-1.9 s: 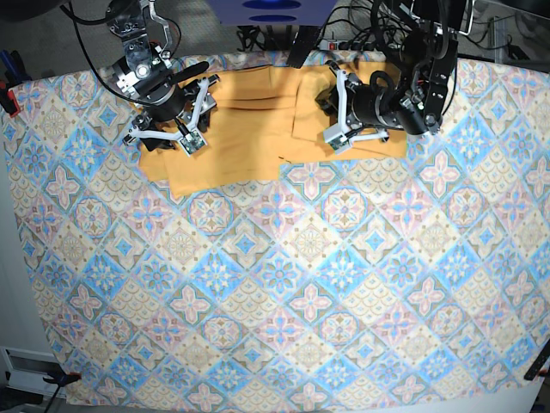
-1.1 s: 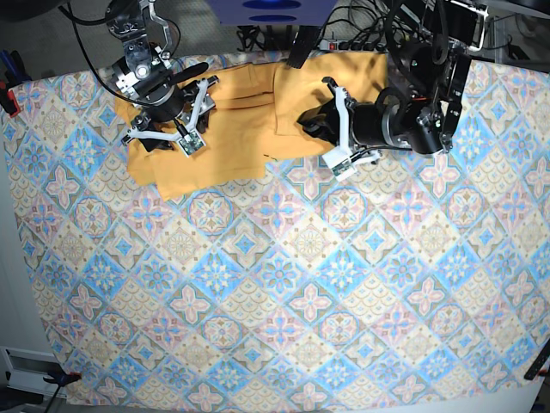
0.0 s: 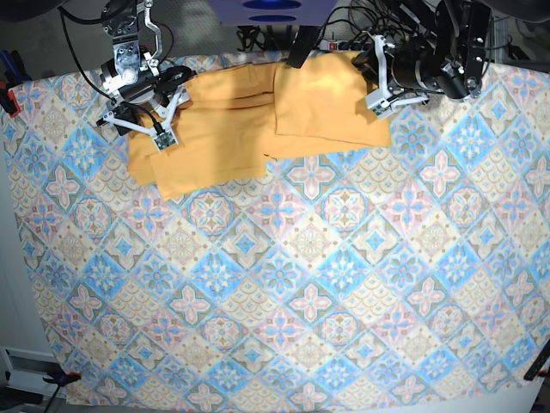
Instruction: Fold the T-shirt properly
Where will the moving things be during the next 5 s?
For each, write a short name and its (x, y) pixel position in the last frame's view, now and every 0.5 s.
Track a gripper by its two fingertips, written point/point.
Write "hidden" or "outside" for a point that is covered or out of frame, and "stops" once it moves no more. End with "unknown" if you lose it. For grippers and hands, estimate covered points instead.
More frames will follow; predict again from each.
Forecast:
robot's left gripper: (371, 66)/(364, 57) (365, 76)/(362, 72) (353, 100)/(350, 98) (393, 96)/(388, 90) (431, 106)/(413, 95) (419, 96)/(401, 85) (417, 92)/(400, 81) (392, 85)/(376, 74) (400, 92)/(384, 81) (387, 91)/(372, 81) (386, 95)/(371, 85)
robot's right gripper: (163, 101)/(137, 113) (173, 97)/(148, 111) (176, 108)/(151, 121) (176, 109)/(151, 122) (180, 108)/(155, 121) (181, 107)/(156, 121) (181, 107)/(156, 120) (164, 122)/(137, 133) (159, 127)/(132, 138) (130, 128)/(102, 132) (140, 127)/(112, 133)

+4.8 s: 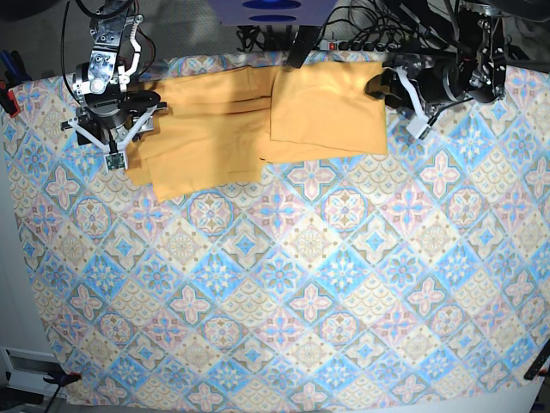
robot's left gripper: (387, 94)/(371, 84) (388, 92)/(373, 83) (387, 91)/(373, 83) (390, 91)/(375, 82) (390, 91)/(375, 82) (391, 93)/(376, 83) (392, 93)/(377, 84) (392, 93)/(377, 84) (393, 94)/(378, 85) (400, 100)/(385, 90) (401, 103)/(385, 93)
robot's right gripper: (133, 127)/(105, 131) (135, 122)/(108, 129) (131, 118)/(94, 127) (134, 133)/(98, 139) (149, 126)/(116, 130) (156, 141)/(125, 141) (161, 113)/(129, 116) (153, 95)/(119, 100) (156, 98)/(123, 108) (153, 108)/(124, 116) (138, 106)/(125, 111)

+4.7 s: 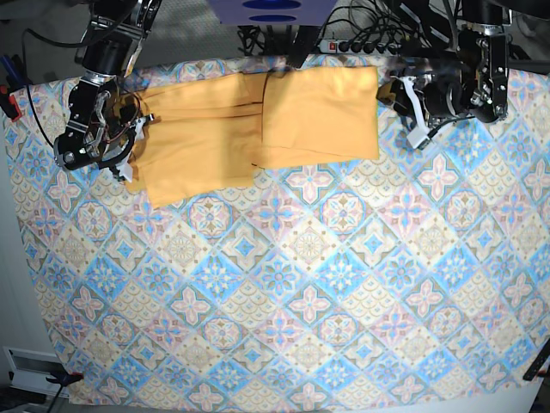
orange T-shirt: (247, 128) (257, 131) (267, 134) (272, 133) (275, 132) (268, 133) (258, 128) (255, 127) stops
robot's left gripper: (401, 100)/(386, 90) (404, 103)/(388, 92) (392, 113)/(378, 99) (390, 109)/(376, 95) (389, 115)/(375, 101) (352, 130)/(339, 117) (323, 137)/(310, 126) (305, 142)/(292, 130) (359, 155)/(344, 144) stops
robot's right gripper: (141, 106)/(123, 111) (134, 112)/(128, 114) (175, 152)/(170, 153) (179, 149)/(174, 150) (200, 143)/(195, 145) (240, 133)/(236, 137) (265, 118)/(262, 123) (264, 118)/(262, 123) (271, 120)/(268, 129) (268, 133)/(267, 144) (286, 149)/(282, 168)

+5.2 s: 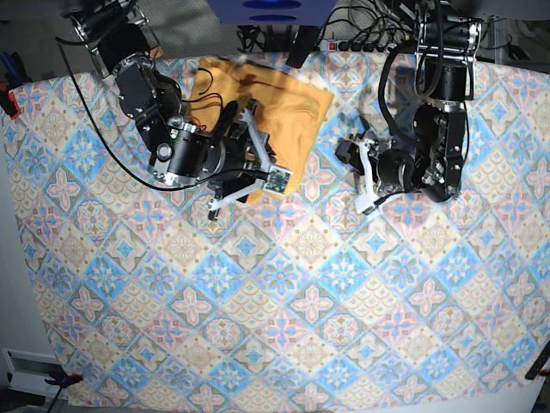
orange T-shirt: (251, 128) (251, 128) (251, 128) (251, 128) (251, 128) (251, 128) (251, 128) (245, 128) (233, 131) (217, 137) (212, 139)
robot's left gripper: (363, 154)/(348, 143) (361, 152)/(347, 133) (323, 88)/(320, 82) (338, 83)/(335, 76) (321, 72)/(320, 67) (321, 73)/(320, 67) (321, 73)/(319, 67) (321, 74)/(320, 68) (308, 100)/(306, 95) (303, 132)/(300, 127) (299, 146)/(296, 142)
robot's right gripper: (257, 155)/(250, 173) (186, 168)/(179, 176) (150, 166)/(144, 171) (134, 161)/(128, 165) (141, 154)/(136, 159) (172, 142)/(167, 147) (201, 138)/(196, 143) (213, 109)/(208, 114) (205, 130)/(200, 134) (195, 131)/(189, 135) (190, 130)/(184, 135)

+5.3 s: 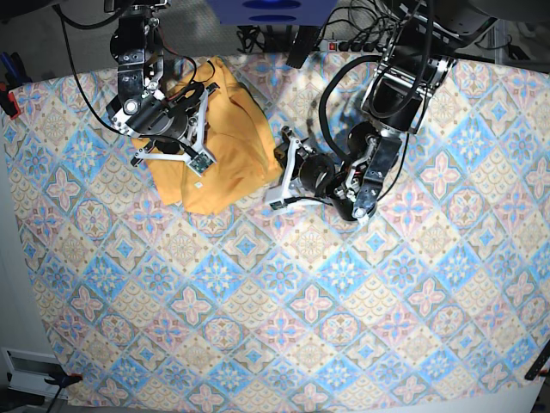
orange T-shirt: (208, 140) (198, 140) (193, 140) stops
robot's left gripper: (296, 145)/(293, 141) (274, 161)/(271, 157) (236, 181)/(232, 177) (303, 203)/(299, 200) (363, 176)/(359, 171) (376, 115)/(372, 110) (372, 53)/(368, 48) (371, 9)/(367, 5) (374, 3)/(370, 0) (362, 10)/(358, 8) (382, 27)/(377, 25)
robot's right gripper: (190, 130)/(184, 135) (186, 126)/(181, 131) (182, 129)/(177, 134) (168, 136)/(162, 140) (96, 128)/(90, 129) (64, 76)/(58, 76) (58, 43)/(51, 44) (87, 14)/(82, 14) (157, 1)/outside (220, 17)/(216, 15) (203, 18)/(199, 16)

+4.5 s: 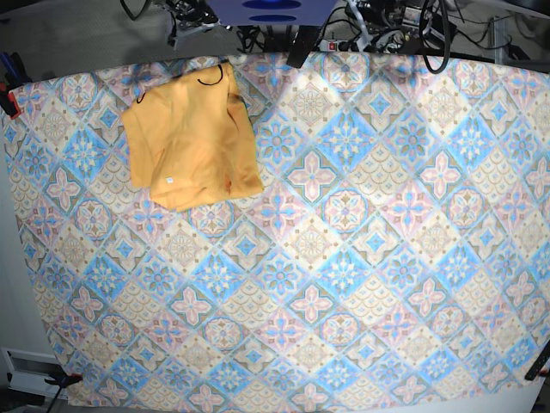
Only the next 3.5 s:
robot's left gripper: (360, 6)/(356, 4) (383, 26)/(379, 25) (354, 25)/(350, 23) stops
robot's right gripper: (214, 19)/(210, 17) (202, 19)/(198, 16) (194, 25)/(190, 23) (195, 24)/(190, 22) (195, 24)/(191, 22) (195, 32)/(191, 30) (234, 69)/(230, 67) (233, 61)/(228, 58)

